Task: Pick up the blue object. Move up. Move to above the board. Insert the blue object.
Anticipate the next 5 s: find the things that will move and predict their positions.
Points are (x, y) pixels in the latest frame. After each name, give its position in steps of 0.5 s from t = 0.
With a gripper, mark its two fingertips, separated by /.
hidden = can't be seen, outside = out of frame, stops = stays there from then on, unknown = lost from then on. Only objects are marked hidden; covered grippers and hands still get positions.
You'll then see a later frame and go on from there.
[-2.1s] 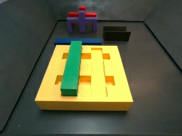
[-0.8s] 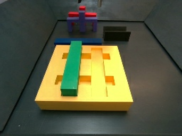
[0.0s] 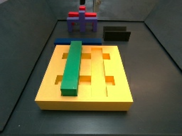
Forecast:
long blue block: (78, 44) (78, 44) (78, 44) (78, 44) (78, 44) (78, 44) (79, 43) (79, 43) (80, 42) (80, 41) (80, 33)
robot gripper: (82, 5)/(96, 12) (85, 9)/(92, 17) (85, 17)/(87, 26) (83, 27)/(83, 36) (79, 36)/(78, 45) (78, 39)/(77, 48) (77, 40)/(76, 48) (77, 42)/(76, 47) (78, 42)/(78, 46) (78, 40)/(78, 45) (78, 32)/(78, 37)

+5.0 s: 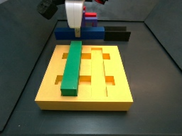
long blue block: (80, 33) (78, 0) hidden hidden hidden hidden hidden hidden (106, 18) (100, 43) (95, 58)
robot gripper: (78, 32)/(78, 37) outside outside outside outside outside outside outside outside (90, 41)/(110, 41) (86, 57)/(104, 57)

